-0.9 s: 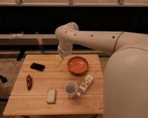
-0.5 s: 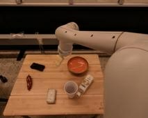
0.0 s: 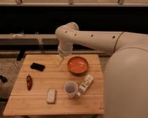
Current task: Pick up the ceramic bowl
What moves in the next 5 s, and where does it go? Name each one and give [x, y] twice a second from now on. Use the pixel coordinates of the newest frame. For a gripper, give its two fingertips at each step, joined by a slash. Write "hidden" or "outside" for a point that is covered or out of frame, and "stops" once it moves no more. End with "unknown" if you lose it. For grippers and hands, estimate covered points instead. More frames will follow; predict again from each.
robot's right gripper: [58, 66]/[68, 56] [58, 66]/[68, 56] [58, 66]/[68, 56] [58, 66]/[69, 55] [62, 66]/[71, 55] [66, 68]/[75, 58] [69, 67]/[79, 58] [78, 63]/[89, 56] [80, 64]/[91, 58] [80, 67]/[91, 61] [81, 69]/[91, 64]

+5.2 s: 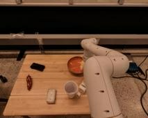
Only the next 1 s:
orange ceramic bowl: [78, 65] [76, 66] [77, 68]
robot's right gripper: [82, 70]/[91, 65] [83, 68]/[87, 67] [84, 65]/[85, 64]

